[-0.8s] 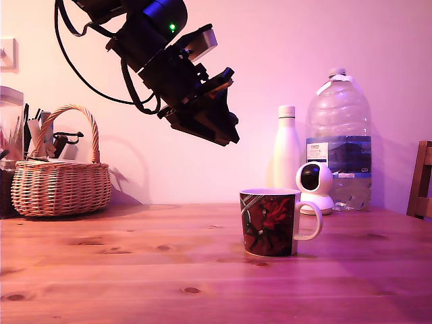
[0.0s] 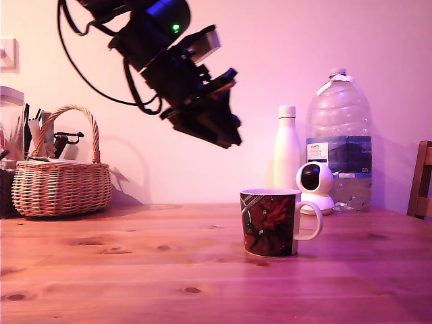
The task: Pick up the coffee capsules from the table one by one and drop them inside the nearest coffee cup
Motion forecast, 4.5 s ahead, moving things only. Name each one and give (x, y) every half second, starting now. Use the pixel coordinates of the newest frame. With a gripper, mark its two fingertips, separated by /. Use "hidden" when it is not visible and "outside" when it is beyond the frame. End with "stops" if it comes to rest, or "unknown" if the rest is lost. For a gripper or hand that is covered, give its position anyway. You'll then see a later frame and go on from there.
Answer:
dark coffee capsule: (233, 124) (263, 124) (254, 134) (270, 148) (271, 159) (272, 169) hidden hidden hidden hidden
gripper: (230, 145)/(240, 143) (257, 149)/(268, 146) (247, 158)/(258, 157) (261, 172)/(272, 172) (266, 194)/(277, 195) (268, 193)/(278, 194) (261, 191)/(288, 194) (266, 185)/(292, 187) (290, 158)/(291, 158) (238, 133)/(238, 133)

